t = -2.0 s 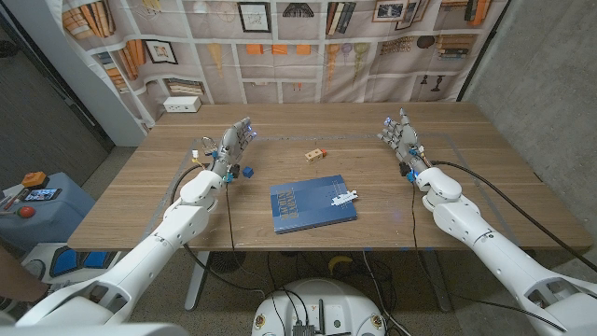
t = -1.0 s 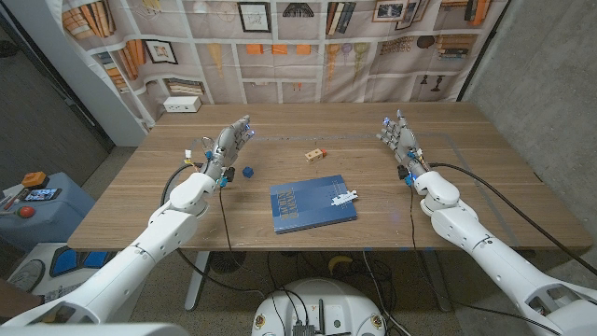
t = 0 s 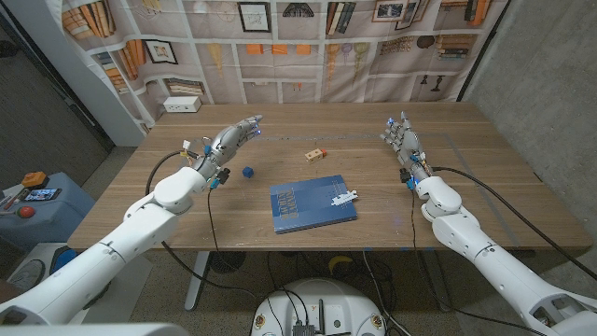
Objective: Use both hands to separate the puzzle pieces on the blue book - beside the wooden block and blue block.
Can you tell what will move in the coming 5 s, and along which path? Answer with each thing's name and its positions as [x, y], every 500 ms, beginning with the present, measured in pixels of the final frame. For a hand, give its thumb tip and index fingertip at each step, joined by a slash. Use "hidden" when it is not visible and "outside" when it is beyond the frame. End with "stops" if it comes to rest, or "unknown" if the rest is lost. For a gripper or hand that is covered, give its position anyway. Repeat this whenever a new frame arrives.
left robot hand: [259, 132]/[261, 117] [264, 129]/[269, 118] [273, 133]/[279, 121] [285, 145]/[292, 132] [299, 158]/[307, 145] [306, 170]/[316, 156] [312, 182]/[323, 168] [317, 190]/[327, 175] [323, 200]/[334, 181] [325, 203]/[338, 185] [327, 205]/[340, 189]
right robot hand: [381, 136]/[390, 120] [381, 134]/[390, 118] [382, 133]/[390, 117] [382, 133]/[389, 117] [381, 134]/[388, 119] [381, 136]/[389, 121] [383, 137]/[390, 121] [386, 137]/[394, 122] [390, 137]/[397, 122] stops

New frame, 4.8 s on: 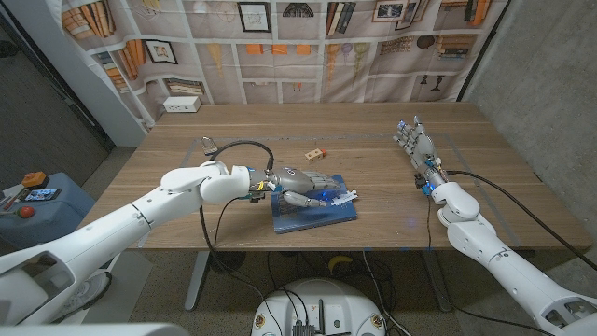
right robot hand: [394, 137]/[401, 123] [395, 137]/[403, 123] [396, 137]/[405, 123] [398, 138]/[407, 123] [399, 137]/[408, 123] [400, 137]/[409, 122] [401, 136]/[409, 121] [398, 137]/[403, 122] [396, 138]/[398, 123] [393, 138]/[392, 124] [389, 139]/[384, 126]

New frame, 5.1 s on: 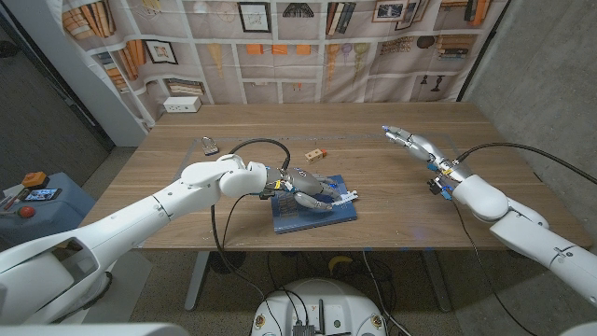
right robot hand: [388, 139]/[382, 127] [378, 147]/[376, 133] [374, 159]/[371, 138] [373, 169]/[368, 145] [374, 177]/[364, 151] [372, 185]/[361, 157] [369, 191]/[360, 162] [367, 195]/[358, 167] [365, 198]/[356, 171] [364, 200]/[354, 175] [362, 203]/[352, 178]

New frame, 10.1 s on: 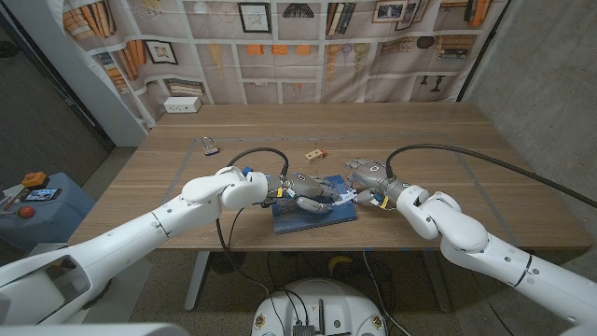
white puzzle piece: [350, 196] [350, 196] [350, 195] [350, 195] [350, 193] [352, 190] [353, 186] [355, 183] [358, 179] [364, 174] [368, 172]
right robot hand: [354, 199]/[350, 186] [354, 198]/[350, 187] [354, 198]/[350, 187] [354, 198]/[350, 188] [354, 196]/[350, 186] [356, 193]/[352, 184] [357, 189]/[353, 180] [359, 185]/[355, 177] [363, 181]/[358, 173] [368, 177]/[364, 169] [371, 175]/[368, 167]

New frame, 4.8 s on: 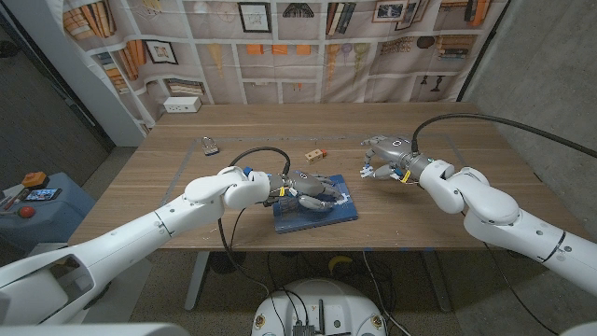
left robot hand: [334, 204]/[340, 197] [334, 204]/[341, 197] [334, 202]/[341, 195] [331, 197]/[335, 189] [329, 189]/[334, 183] [324, 178]/[330, 171] [317, 170]/[322, 161] [310, 163]/[313, 153] [302, 155]/[304, 145] [293, 146]/[296, 138] [283, 139]/[285, 130]
right robot hand: [370, 175]/[367, 166] [373, 175]/[369, 167] [375, 176]/[371, 169] [375, 179]/[371, 171] [374, 181]/[371, 173] [374, 183]/[371, 174] [372, 183]/[370, 173] [368, 184]/[368, 171] [365, 183]/[366, 167] [362, 180]/[363, 161] [360, 175]/[362, 155]

